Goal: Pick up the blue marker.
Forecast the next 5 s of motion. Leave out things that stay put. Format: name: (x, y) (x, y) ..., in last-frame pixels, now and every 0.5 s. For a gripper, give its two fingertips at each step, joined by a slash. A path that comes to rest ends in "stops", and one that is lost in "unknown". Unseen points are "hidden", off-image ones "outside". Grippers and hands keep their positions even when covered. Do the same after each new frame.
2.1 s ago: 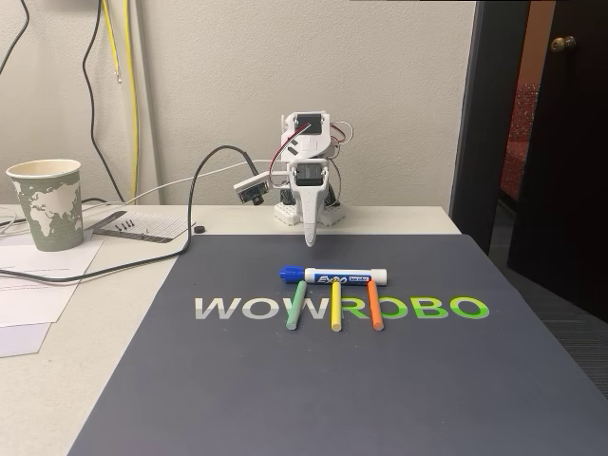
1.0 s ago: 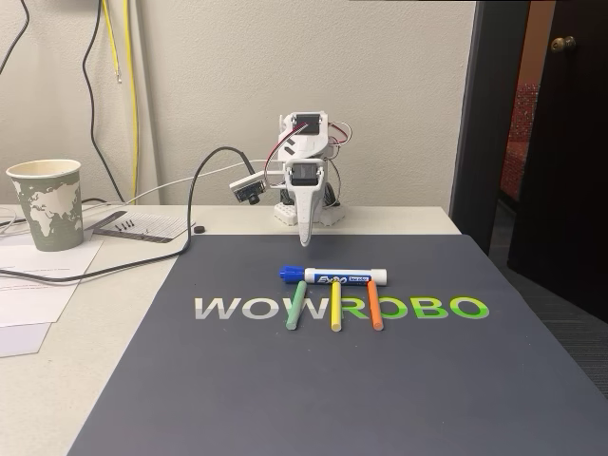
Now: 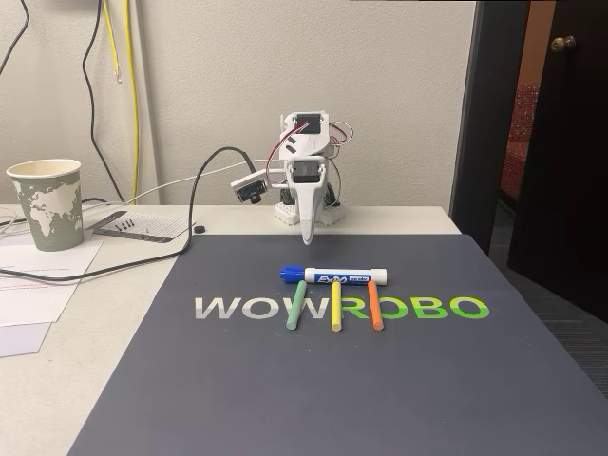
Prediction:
gripper: (306, 243)/(306, 243) (312, 238)/(312, 238) (319, 235)/(319, 235) (326, 237)/(326, 237) (339, 244)/(339, 244) (346, 248)/(346, 248) (343, 253)/(343, 253) (331, 258)/(331, 258) (332, 264)/(331, 264) (329, 262)/(329, 262) (325, 263)/(325, 263)

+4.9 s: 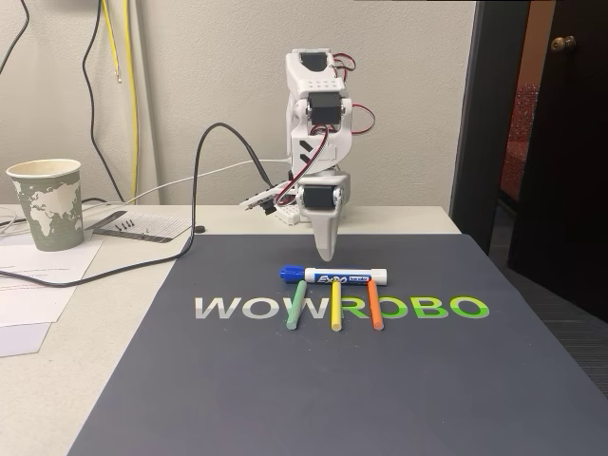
gripper: (327, 261)/(327, 261) (324, 266)/(324, 266) (324, 268)/(321, 271) (325, 270)/(320, 275) (328, 266)/(323, 271) (315, 265)/(309, 270) (314, 264)/(306, 271) (324, 264)/(319, 269) (333, 262)/(328, 268) (335, 259)/(325, 269) (337, 259)/(329, 269)

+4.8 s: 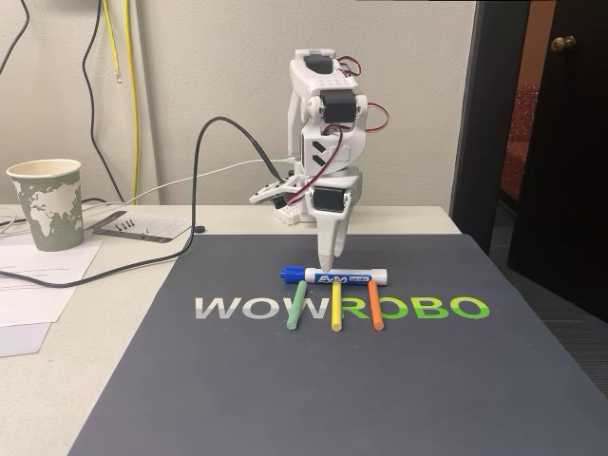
gripper: (336, 258)/(328, 269) (336, 256)/(330, 268) (335, 254)/(331, 266) (335, 255)/(330, 268) (336, 266)/(331, 279) (337, 267)/(333, 276) (339, 271)/(334, 280) (336, 259)/(332, 271) (336, 261)/(331, 273) (339, 268)/(333, 281) (342, 271)/(336, 285)

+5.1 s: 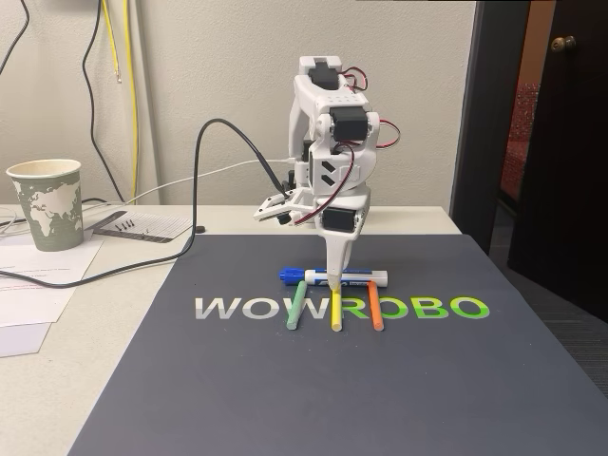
blue Expo marker: (333, 277) (335, 280) (336, 283) (337, 286) (335, 286) (335, 285) (331, 271) (326, 228) (315, 189) (302, 167) (294, 159)
orange chalk stick: (375, 305) (375, 311) (375, 318) (374, 324) stops
gripper: (343, 271)/(336, 285) (344, 279)/(338, 292) (350, 287)/(344, 299) (350, 288)/(344, 300) (350, 287)/(347, 292) (350, 287)/(348, 292) (346, 273)/(343, 277) (340, 230)/(338, 230) (331, 191)/(330, 187) (309, 174)/(308, 168) (303, 161)/(302, 153)

